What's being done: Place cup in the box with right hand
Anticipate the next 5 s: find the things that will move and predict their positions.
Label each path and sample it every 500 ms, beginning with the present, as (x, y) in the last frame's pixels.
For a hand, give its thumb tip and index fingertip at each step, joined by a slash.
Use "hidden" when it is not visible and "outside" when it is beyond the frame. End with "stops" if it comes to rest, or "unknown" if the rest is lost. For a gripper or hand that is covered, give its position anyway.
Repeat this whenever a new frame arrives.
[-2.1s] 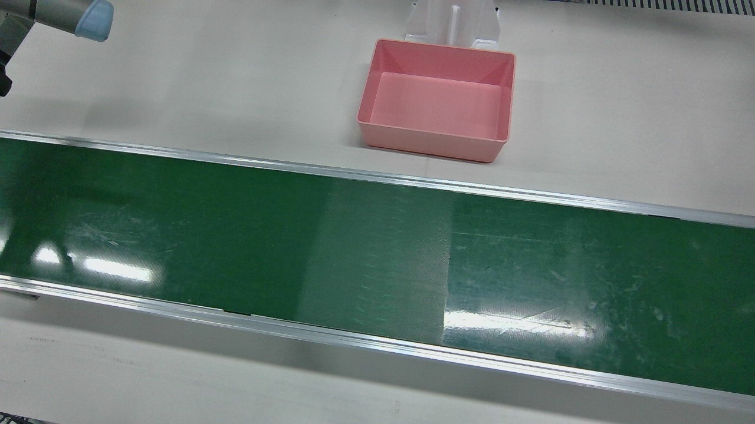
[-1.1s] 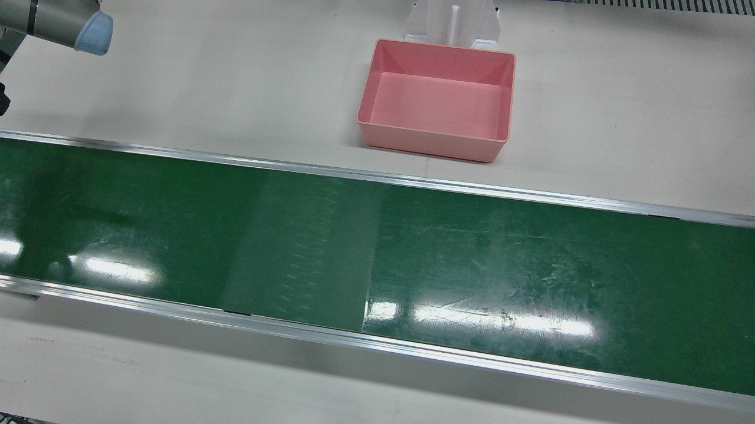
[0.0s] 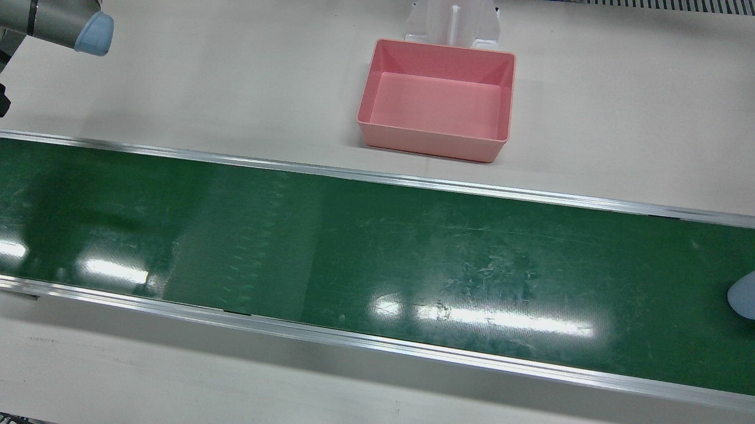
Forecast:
light blue plastic cup: (753, 292) (703, 281) (654, 269) (603, 262) (559, 255) (514, 249) (471, 244) (434, 238) (392, 233) (347, 227) (305, 222)
white five-fingered robot hand: outside outside (15, 148)/(0, 240) (15, 157)/(0, 243) (12, 160)/(0, 244) (12, 157)/(0, 244) (19, 150)/(0, 241) (28, 156)/(0, 241) (33, 156)/(0, 241) (40, 151)/(1, 241) (54, 148)/(2, 241)

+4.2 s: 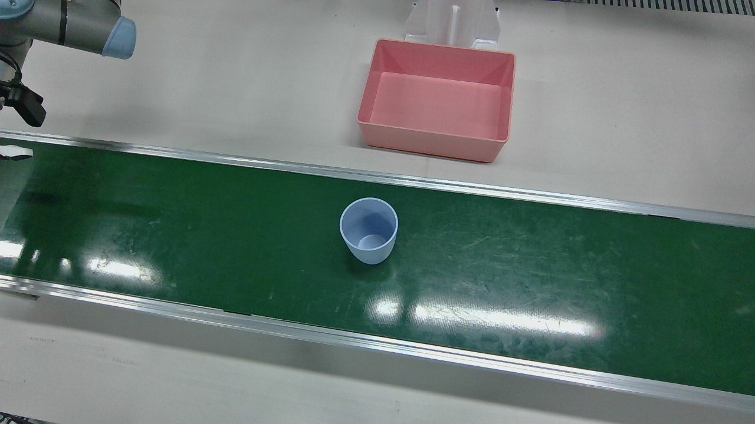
light blue plastic cup: (369, 230) (327, 225) (286, 219) (249, 215) (214, 210) (179, 205) (151, 201) (122, 198) (161, 157) (230, 98) (299, 40)
white five-fingered robot hand: (33, 153)/(0, 240) (46, 150)/(1, 241) (60, 147)/(2, 241) (76, 148)/(20, 245) (94, 151)/(45, 250) (112, 154)/(70, 254) (128, 150)/(92, 251) (144, 146)/(114, 247) (183, 110)/(177, 199) (234, 60)/(260, 130) (284, 10)/(343, 60)

